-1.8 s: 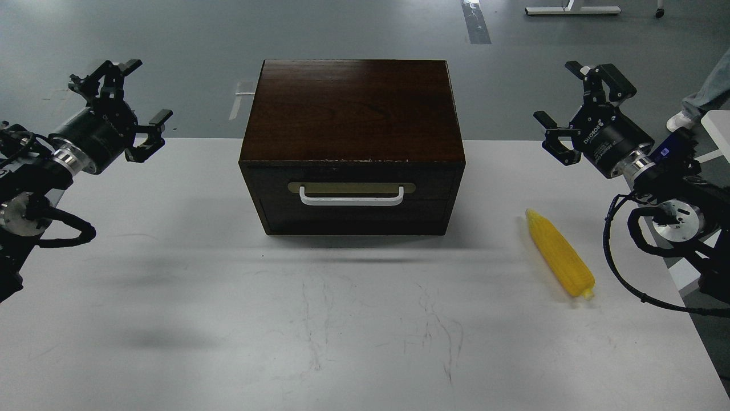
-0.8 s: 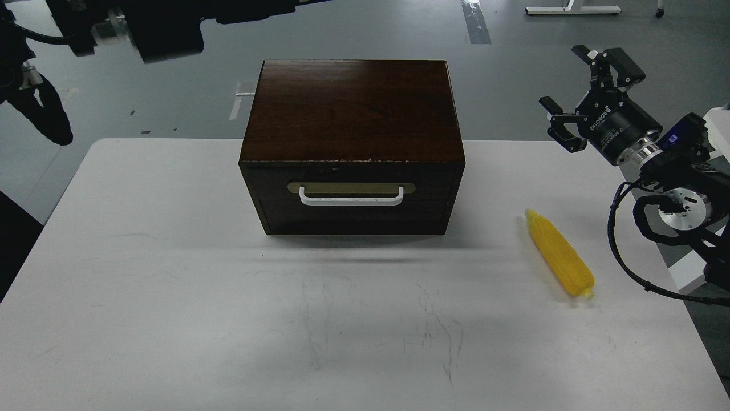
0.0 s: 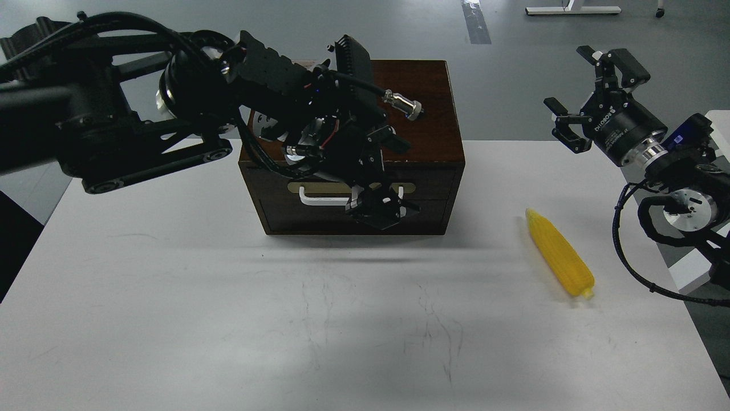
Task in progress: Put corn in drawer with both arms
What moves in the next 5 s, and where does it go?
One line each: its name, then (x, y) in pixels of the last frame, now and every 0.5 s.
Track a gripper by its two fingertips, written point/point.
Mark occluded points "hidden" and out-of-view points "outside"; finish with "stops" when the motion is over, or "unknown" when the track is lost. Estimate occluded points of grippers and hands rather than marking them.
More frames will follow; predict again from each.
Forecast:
wooden drawer with white handle: (352, 186) (352, 186) (352, 186) (352, 186) (352, 186) (352, 186) (352, 186) (352, 186) (352, 186) (352, 195) (352, 208)
robot's left gripper: (408, 214)/(399, 158) (373, 247)/(376, 192) (366, 239)/(368, 185) (357, 240)/(359, 187) (353, 241)/(354, 189) (347, 241)/(348, 190) (344, 246)/(345, 196) (343, 250)/(345, 200) (347, 257)/(349, 207) (357, 286)/(365, 233) (355, 318)/(369, 262)
robot's right gripper: (586, 51)/(554, 98) (593, 58)/(561, 105) (597, 66)/(565, 112) (617, 59)/(582, 106) (632, 62)/(595, 109) (637, 65)/(600, 112) (615, 68)/(580, 114) (574, 74)/(541, 119) (575, 77)/(542, 121) stops

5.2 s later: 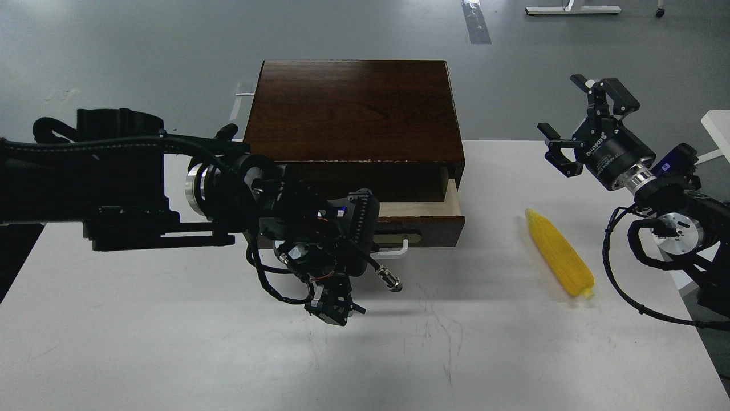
yellow corn cob: (560, 253) (560, 253) (560, 253) (560, 253) (560, 253) (560, 253) (560, 253) (560, 253) (565, 252) (544, 144) (472, 99)
robot's left gripper: (355, 317)/(369, 261) (354, 285)/(368, 226) (393, 146)/(368, 101) outside/(245, 41) (144, 16)/(187, 67) (151, 17)/(194, 69) (150, 15)/(193, 67) (148, 12)/(192, 64) stops
robot's right gripper: (580, 80)/(547, 124) (580, 82)/(548, 126) (589, 88)/(557, 132) (611, 90)/(581, 136) (607, 112)/(619, 144) (567, 224)/(603, 220) (561, 248)/(595, 239) (558, 259)/(581, 252) (566, 261)/(566, 261) (554, 156)/(554, 156) (444, 95)/(444, 95)

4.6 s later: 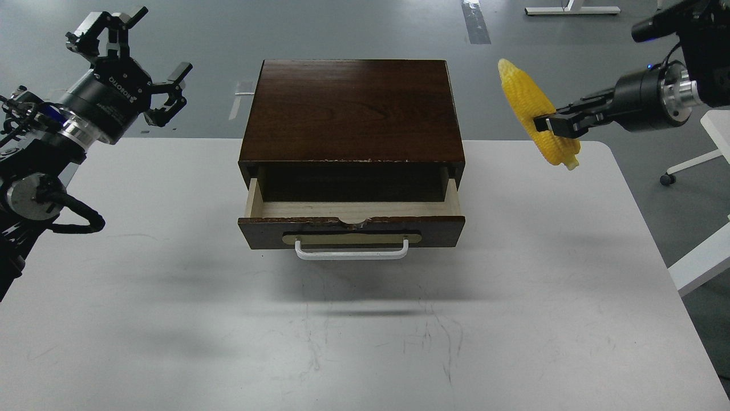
yellow corn cob: (538, 114) (462, 107) (416, 147) (371, 186) (366, 190) (365, 193) (368, 196) (368, 196) (369, 199) (372, 207) (376, 210)
robot's right gripper: (541, 120)/(541, 120) (417, 116)/(417, 116) (387, 155)/(387, 155) (391, 190)/(391, 189) (379, 200)/(379, 188) (384, 206)/(385, 188) (387, 212)/(387, 189) (387, 214)/(387, 186) (386, 214)/(387, 186) (386, 216)/(387, 184) (382, 209)/(383, 174)

